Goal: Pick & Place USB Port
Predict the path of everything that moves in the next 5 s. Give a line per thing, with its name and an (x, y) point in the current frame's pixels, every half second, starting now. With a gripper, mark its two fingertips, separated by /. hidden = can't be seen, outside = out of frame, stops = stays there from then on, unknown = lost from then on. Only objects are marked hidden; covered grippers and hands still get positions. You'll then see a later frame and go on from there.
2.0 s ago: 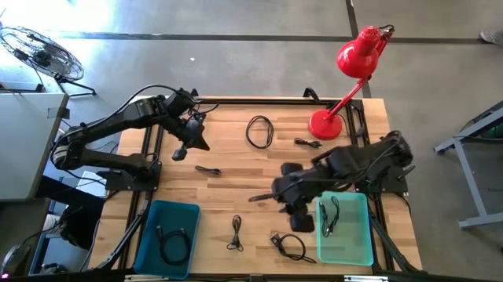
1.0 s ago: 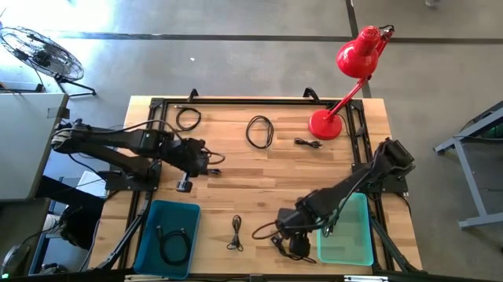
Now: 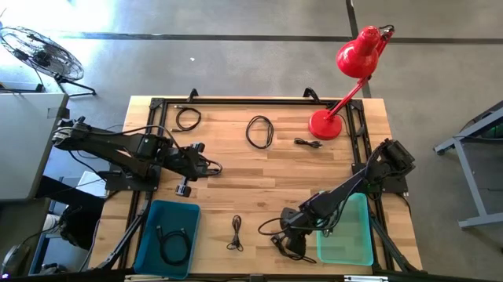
black coiled cable with large plugs: (292, 248) (289, 248) (270, 239) (248, 215) (242, 194) (239, 182) (238, 180) (237, 175) (204, 163) (180, 179) (177, 211)
robot's left gripper: (208, 176)/(208, 176) (208, 175)/(208, 175) (221, 183)/(221, 183) (231, 180)/(225, 192) (233, 184)/(224, 197) (237, 176)/(230, 189) (241, 168)/(234, 181) (238, 178)/(237, 180) (212, 163)/(212, 164) (156, 215)/(155, 215) (170, 238)/(170, 238)
robot's right gripper: (293, 243)/(298, 233) (292, 239)/(292, 238) (275, 230)/(275, 230) (254, 199)/(254, 199) (246, 174)/(246, 173) (243, 169)/(243, 169) (242, 170)/(242, 169) (240, 166)/(240, 163) (267, 152)/(271, 139) (279, 136)/(283, 123) (263, 139)/(264, 128)

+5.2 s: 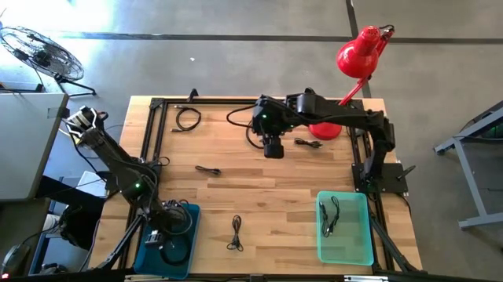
black cable in large oval coil: (259, 132) (259, 132) (259, 132) (259, 132) (259, 131) (259, 127) (258, 127) (257, 130) (256, 133) (253, 136) (246, 143)
robot's left gripper: (171, 238)/(171, 239) (174, 236)/(173, 242) (186, 244)/(185, 254) (202, 232)/(200, 240) (218, 184)/(220, 194) (228, 160)/(229, 171) (237, 130)/(234, 140) (250, 128)/(245, 136) (251, 129)/(246, 137) (253, 129)/(248, 136) (256, 122)/(252, 129)
robot's right gripper: (261, 142)/(261, 131) (257, 143)/(257, 131) (259, 146)/(259, 134) (260, 150)/(259, 140) (266, 145)/(266, 144) (267, 145)/(267, 145) (265, 149)/(265, 149) stops

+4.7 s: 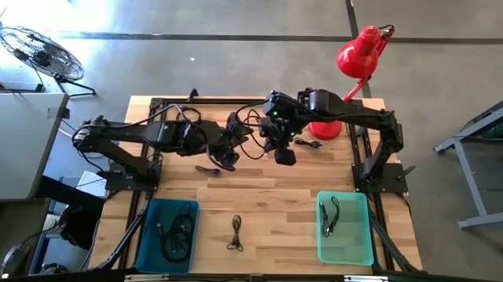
black cable in large oval coil: (252, 138) (242, 146) (233, 154) (220, 171) (195, 221) (179, 240) (174, 240) (174, 240) (174, 242) stops
robot's left gripper: (254, 130)/(249, 136) (252, 118)/(252, 119) (244, 114)/(244, 115) (215, 147)/(215, 147) (185, 205)/(185, 205) (168, 223)/(168, 223) (157, 219)/(157, 220) (162, 220)/(162, 224) (165, 236)/(164, 247) (196, 179)/(197, 191) (184, 95)/(187, 105)
robot's right gripper: (265, 151)/(265, 151) (264, 150)/(264, 150) (263, 149)/(262, 141) (271, 117)/(273, 105) (270, 117)/(271, 106) (269, 122)/(270, 111) (274, 125)/(274, 114) (274, 125)/(274, 114) (272, 124)/(273, 113) (273, 127)/(273, 116) (280, 130)/(280, 120)

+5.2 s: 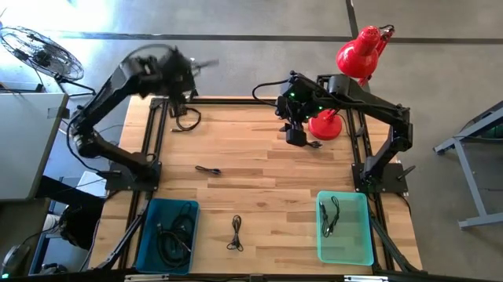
robot's left gripper: (182, 87)/(184, 97) (188, 86)/(189, 95) (199, 111)/(200, 118) (192, 110)/(199, 118) (190, 116)/(197, 124) (188, 124)/(196, 131) (190, 127)/(198, 134) (190, 123)/(198, 130) (190, 118)/(199, 124) (191, 118)/(199, 123) (190, 125)/(199, 130)
robot's right gripper: (280, 131)/(281, 120) (280, 130)/(281, 120) (279, 129)/(280, 119) (282, 131)/(282, 120) (284, 133)/(285, 122) (284, 133)/(285, 122) (285, 134)/(285, 123) (284, 135)/(284, 125) (284, 135)/(284, 125) (283, 135)/(283, 124) (281, 146)/(281, 137)

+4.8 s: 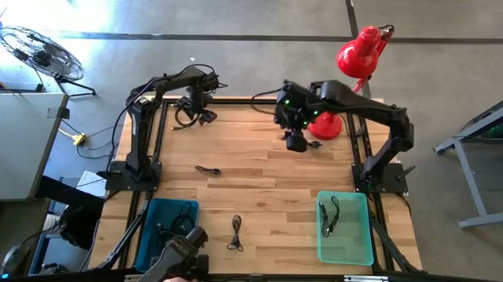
black cable in round coil: (186, 116) (186, 119) (188, 118) (197, 112) (187, 132) (173, 196) (167, 230) (166, 233) stops
robot's left gripper: (192, 120)/(201, 125) (193, 124)/(198, 128) (198, 124)/(198, 124) (204, 113)/(204, 113) (190, 143)/(190, 143) (177, 219)/(177, 219) (178, 242)/(178, 242) (166, 240)/(170, 249) (193, 186)/(197, 197) (202, 158)/(203, 168) (206, 166)/(203, 175)
robot's right gripper: (282, 139)/(282, 129) (278, 160)/(277, 151) (277, 155)/(277, 147) (281, 147)/(281, 142) (285, 147)/(285, 142) (280, 147)/(280, 142) (281, 151)/(280, 146) (283, 156)/(282, 151) (281, 154)/(280, 149) stops

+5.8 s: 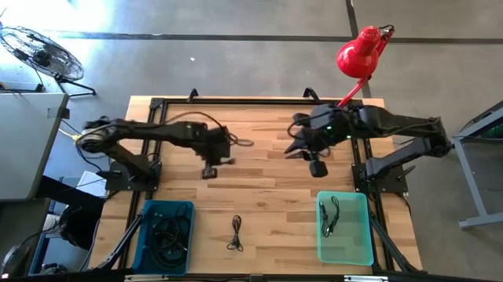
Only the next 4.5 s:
small bundled black USB cable: (223, 162) (245, 132) (255, 132) (277, 139) (300, 147) hidden (350, 231) (350, 232) (346, 230) (343, 229)
robot's left gripper: (220, 165)/(220, 165) (245, 134)/(245, 135) (258, 135)/(258, 135) (264, 138)/(264, 139) (249, 122)/(249, 133) (238, 135)/(237, 146) (236, 148)/(234, 158) (234, 156)/(230, 166) (231, 157)/(227, 168) (229, 158)/(225, 168)
robot's right gripper: (285, 157)/(284, 153) (280, 151)/(278, 144) (260, 145)/(258, 127) (254, 139)/(253, 127) (286, 138)/(286, 135) (340, 189)/(341, 187) (336, 224)/(338, 221) (340, 235)/(342, 233) (331, 217)/(339, 206) (309, 161)/(314, 148)

